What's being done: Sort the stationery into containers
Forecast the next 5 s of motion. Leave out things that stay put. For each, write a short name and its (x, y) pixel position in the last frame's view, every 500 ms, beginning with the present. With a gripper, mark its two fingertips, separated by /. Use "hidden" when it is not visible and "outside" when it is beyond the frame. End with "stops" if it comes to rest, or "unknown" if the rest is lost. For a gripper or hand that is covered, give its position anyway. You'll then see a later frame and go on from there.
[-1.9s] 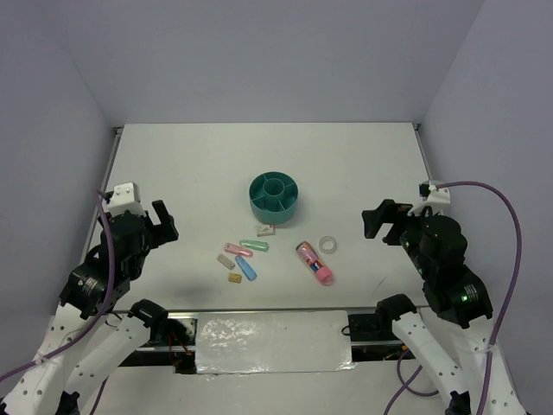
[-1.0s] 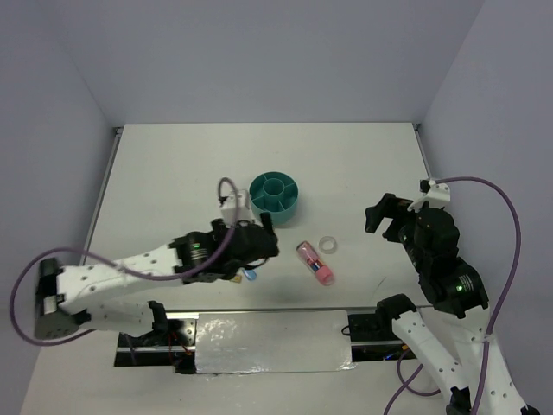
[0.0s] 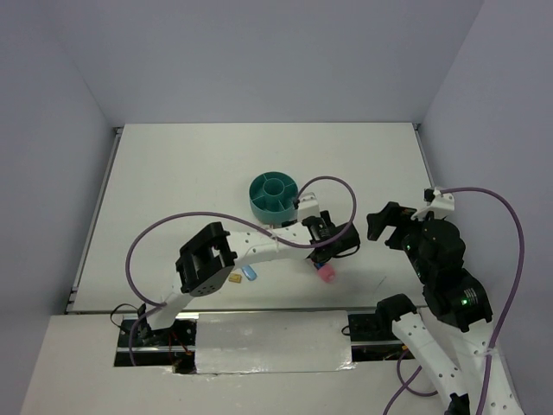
pink-capped marker tube: (315, 260) (312, 263) (304, 270) (294, 217) (291, 215) (293, 211) (303, 223) (305, 237) (287, 188) (273, 178) (275, 183)
robot's left gripper: (292, 243)/(319, 235) (290, 252)/(309, 247) (283, 255)/(303, 250) (272, 201)/(291, 190) (268, 202)/(288, 191) (271, 200)/(290, 189) (262, 202)/(294, 198) (273, 215)/(285, 247) (222, 193)/(252, 205) (186, 213)/(217, 226) (186, 229)/(216, 242)
robot's right gripper: (368, 212)/(400, 218) (366, 213)/(398, 218) (368, 213)/(399, 217) (321, 226)/(339, 217) (293, 234)/(303, 224) (290, 225)/(298, 221) (303, 228)/(313, 220) (310, 248)/(317, 234) (288, 192)/(301, 183) (275, 181)/(287, 172) (277, 184)/(289, 176)

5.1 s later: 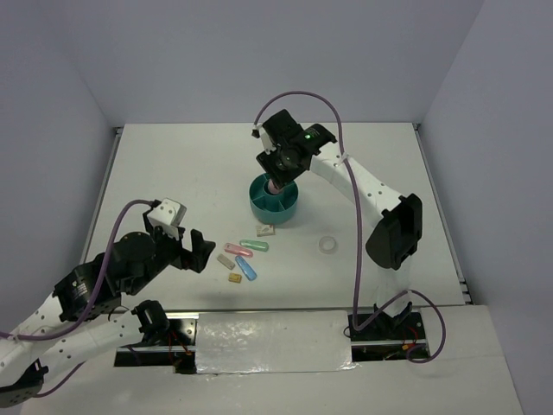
small yellow eraser: (235, 278) (235, 278) (235, 278) (235, 278) (235, 278) (235, 278) (235, 278) hidden hidden (264, 279) (264, 273)
robot's left gripper: (185, 229)/(216, 242) (185, 229)/(215, 242) (183, 228)/(214, 240) (174, 236)/(207, 233) (192, 247)/(223, 241) (209, 259)/(232, 254) (221, 270)/(245, 268) (221, 274)/(242, 274) (228, 276)/(240, 277) (254, 277)/(264, 283) (262, 265)/(269, 275)
robot's right gripper: (277, 185)/(289, 177) (276, 186)/(288, 177) (266, 175)/(291, 158) (310, 198)/(342, 187) (308, 227)/(333, 221) (301, 235)/(322, 229) (302, 240)/(323, 234) (300, 243)/(321, 236) (298, 244)/(317, 236) (278, 247)/(292, 241) (264, 261)/(274, 257)

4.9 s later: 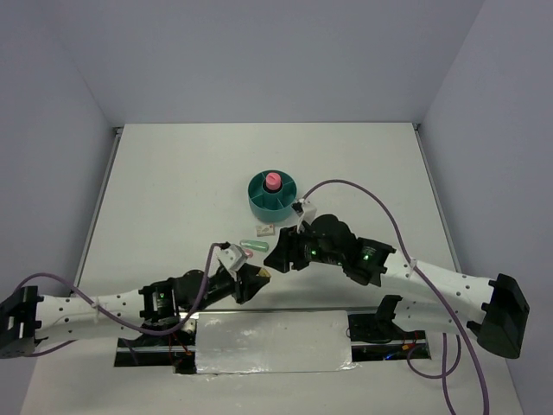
small yellow eraser: (264, 273) (264, 274) hidden (285, 234) (302, 180) (295, 160) (283, 174) hidden hidden hidden hidden
robot's left gripper: (262, 269)/(269, 278) (263, 269)/(270, 279) (264, 269)/(270, 280) (252, 254)/(272, 276) (205, 249)/(235, 254) (199, 253)/(227, 258) (208, 255)/(236, 262) (212, 257)/(241, 263) (205, 249)/(235, 249) (215, 247)/(243, 252) (208, 257)/(235, 254)
robot's right gripper: (264, 260)/(277, 255) (262, 265)/(270, 261) (258, 274)/(267, 270) (266, 261)/(268, 259) (314, 158)/(316, 157) (290, 154)/(292, 152) (276, 172)/(277, 171) (275, 175)/(280, 169) (295, 141)/(306, 131) (305, 182)/(322, 156) (301, 188)/(316, 162)

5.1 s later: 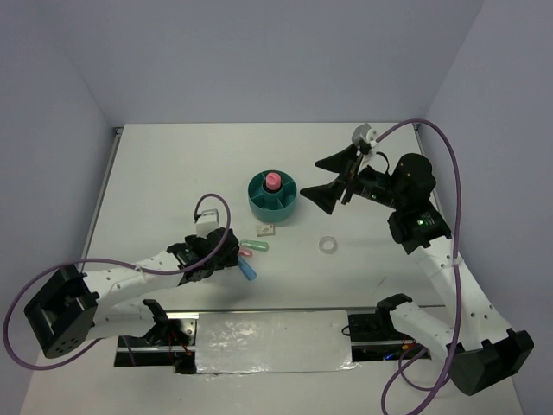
grey rectangular eraser: hidden (226, 261) (226, 261) hidden hidden hidden hidden (238, 239) (237, 238) (285, 187) (292, 157)
robot's left gripper: (206, 258)/(233, 254) (205, 257)/(228, 249) (206, 261)/(225, 253) (210, 262)/(225, 255) (211, 270)/(228, 261) (217, 267)/(223, 264) (220, 252)/(227, 248) (232, 244)/(238, 240) (233, 240)/(239, 236) (197, 241)/(222, 225) (187, 238)/(217, 238)
robot's right gripper: (300, 189)/(315, 163) (294, 195)/(307, 168) (291, 197)/(303, 171) (289, 196)/(304, 172) (286, 195)/(301, 174) (284, 207)/(298, 188) (258, 261)/(270, 247) (239, 249)/(250, 241) (237, 245)/(238, 244) (287, 193)/(289, 191) (296, 151)/(297, 149)

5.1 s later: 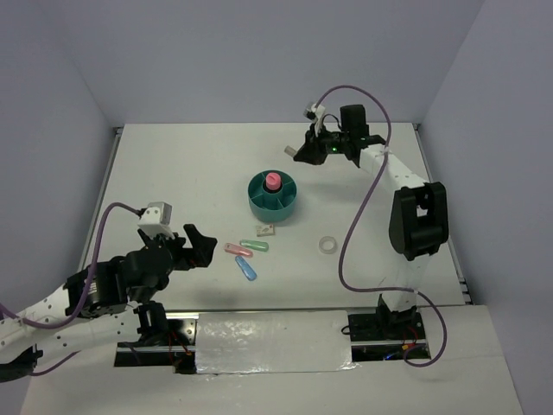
grey rectangular eraser: (292, 152) (282, 169) (280, 176) stops
robot's left gripper: (186, 238)/(216, 238) (187, 240)/(218, 241) (187, 240)/(219, 241) (208, 240)/(238, 240) (223, 247)/(249, 246) (232, 262)/(257, 254) (235, 269)/(247, 265) (235, 283)/(244, 281) (244, 270)/(252, 272) (249, 267)/(257, 271) (238, 260)/(258, 269)
robot's right gripper: (294, 158)/(295, 156) (283, 175)/(284, 173) (281, 180)/(285, 172) (292, 167)/(309, 150) (305, 207)/(330, 196) (310, 214)/(337, 206) (310, 216)/(336, 207) (293, 232)/(313, 220) (255, 266)/(273, 261) (246, 256)/(257, 254) (244, 256)/(248, 256)

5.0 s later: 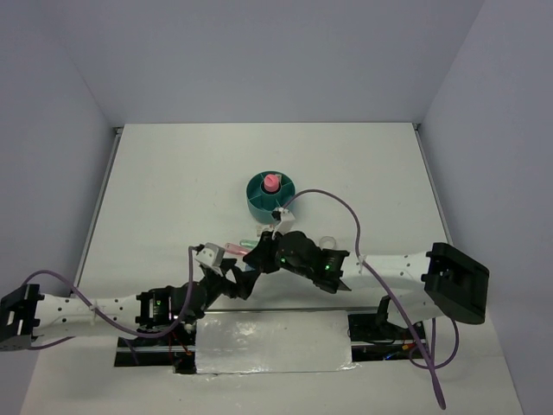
blue mini highlighter: (251, 265) (275, 215) (292, 180) (289, 187) (285, 193) stops
robot's left gripper: (236, 259)/(259, 269) (208, 258)/(237, 253) (202, 246)/(231, 238) (209, 243)/(238, 236) (215, 246)/(241, 240) (218, 246)/(246, 243) (217, 250)/(238, 232) (217, 258)/(231, 243) (218, 259)/(228, 248) (215, 274)/(235, 253) (220, 261)/(248, 251)
robot's right gripper: (246, 255)/(249, 255) (309, 175)/(313, 177) (298, 161)/(302, 162) (294, 174)/(298, 176) (292, 173)/(308, 178) (303, 190)/(323, 193) (306, 203)/(326, 204) (305, 207)/(325, 207) (302, 213)/(321, 212) (301, 221)/(320, 220) (304, 223)/(323, 220)

